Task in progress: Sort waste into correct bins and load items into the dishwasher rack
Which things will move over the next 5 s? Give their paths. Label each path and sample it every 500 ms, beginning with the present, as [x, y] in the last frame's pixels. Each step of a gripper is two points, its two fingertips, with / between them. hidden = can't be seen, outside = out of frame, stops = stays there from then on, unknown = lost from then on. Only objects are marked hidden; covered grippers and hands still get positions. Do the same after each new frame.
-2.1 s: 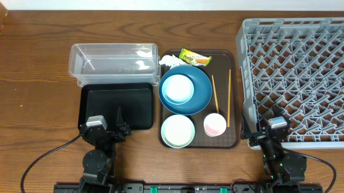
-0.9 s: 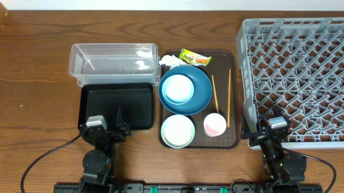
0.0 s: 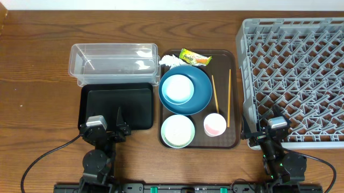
pink cup: [215, 125] [215, 125] [215, 125] [215, 125] [215, 125] [215, 125] [215, 125] [212, 121] [196, 100] [186, 90] [185, 93]
robot's left gripper: [95, 112]/[121, 108] [95, 112]/[121, 108] [110, 110]/[135, 112] [125, 107]/[149, 118] [124, 103]/[149, 113] [151, 99]/[171, 106] [203, 119]/[216, 130] [208, 122]/[209, 123] [180, 87]/[181, 88] [173, 85]/[173, 85] [176, 90]/[176, 90]
robot's right gripper: [242, 114]/[271, 107] [242, 114]/[271, 107] [237, 116]/[263, 108] [232, 120]/[257, 109] [237, 104]/[262, 97] [228, 93]/[249, 91] [239, 93]/[260, 100] [242, 96]/[260, 103] [230, 94]/[245, 92] [193, 104]/[201, 85] [185, 109]/[189, 90]

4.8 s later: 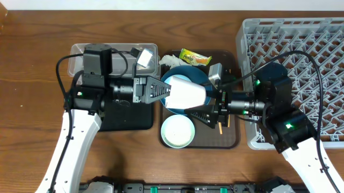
pink cup: [185, 93] [185, 93] [202, 89] [237, 101] [280, 121] [287, 130] stops
small light blue bowl: [178, 89] [178, 89] [178, 89] [178, 89] [178, 89] [178, 89] [178, 89] [180, 90] [219, 85] [301, 71] [329, 65]
robot's left gripper: [176, 90]/[176, 90] [176, 91]/[176, 91] [175, 89]/[176, 92] [174, 86]/[176, 89] [174, 86]/[177, 89] [173, 87]/[176, 89] [127, 109]/[143, 108] [103, 114]/[129, 111] stops
robot's right gripper: [185, 111]/[190, 91] [184, 108]/[188, 85] [189, 104]/[194, 90] [269, 114]/[284, 121] [284, 124]/[298, 134] [269, 102]/[286, 111] [200, 92]/[214, 88] [192, 90]/[196, 90] [218, 79]/[218, 79] [319, 67]/[319, 67] [338, 67]/[338, 67]

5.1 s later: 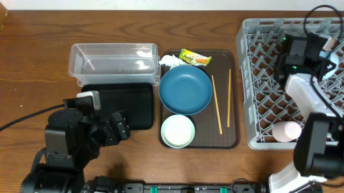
small light blue bowl: [328, 64] [299, 60] [293, 64] [286, 65] [286, 65] hidden [286, 65] [286, 65] hidden hidden hidden
dark blue plate: [185, 90] [185, 90] [185, 90] [185, 90] [188, 88] [255, 39] [339, 53] [337, 54] [321, 53] [301, 57] [287, 62]
robot's right gripper: [334, 65]/[334, 65] [299, 58]/[307, 57] [250, 56]/[267, 51] [202, 81]/[219, 79] [214, 87]/[214, 87] [295, 47]/[295, 47] outside outside [319, 48]/[335, 43] [283, 41]/[304, 32] [270, 45]/[292, 37]

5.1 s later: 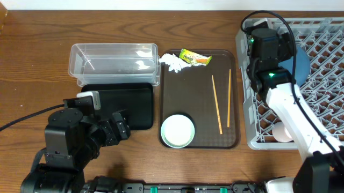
wooden chopstick: [217, 105] [217, 105] [217, 105] [215, 103] [216, 86] [208, 71] [199, 75] [198, 75] [200, 74] [223, 65] [261, 60]
wooden chopstick: [229, 98] [229, 98] [229, 98] [229, 98] [226, 97] [217, 95] [209, 91] [208, 91] [208, 94] [215, 101] [216, 102]
yellow-green snack wrapper: [195, 57] [195, 57] [195, 57] [195, 57] [193, 57] [187, 58] [184, 57] [197, 50] [222, 40] [217, 38] [217, 38]
robot's right gripper: [265, 47]/[287, 39] [211, 87]/[222, 86] [213, 100]/[221, 100] [216, 102]/[216, 102] [231, 81]/[231, 81] [259, 75]/[259, 75] [224, 81]/[235, 78] [201, 79]/[213, 73] [209, 86]/[209, 86] [228, 73]/[228, 73] [259, 79]/[261, 79]

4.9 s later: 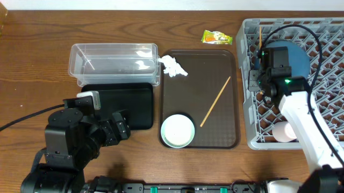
wooden chopstick: [216, 102] [216, 102] [216, 102] [230, 80] [253, 68] [254, 80] [254, 84] stops
robot's right gripper: [260, 78]/[260, 78] [225, 85]/[239, 82] [214, 103]/[223, 104] [221, 94]/[221, 94] [270, 65]/[270, 65] [252, 68]/[268, 66] [237, 77]/[267, 67] [228, 105]/[253, 96] [250, 116]/[282, 105] [242, 124]/[271, 114] [238, 117]/[267, 108]

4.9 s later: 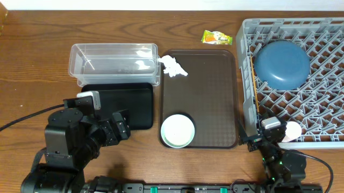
crumpled white napkin: [173, 66] [173, 66] [173, 66] [173, 66] [173, 66] [173, 66] [173, 61] hidden hidden hidden [124, 66]
robot's left gripper: [102, 114]/[129, 111] [102, 114]/[129, 111] [102, 113]/[129, 110] [103, 102]/[129, 97] [134, 90]/[158, 88] [170, 71]/[192, 76] [177, 64]/[193, 70] [185, 58]/[186, 58] [142, 46]/[156, 46] [168, 28]/[187, 33] [190, 39]/[207, 46]

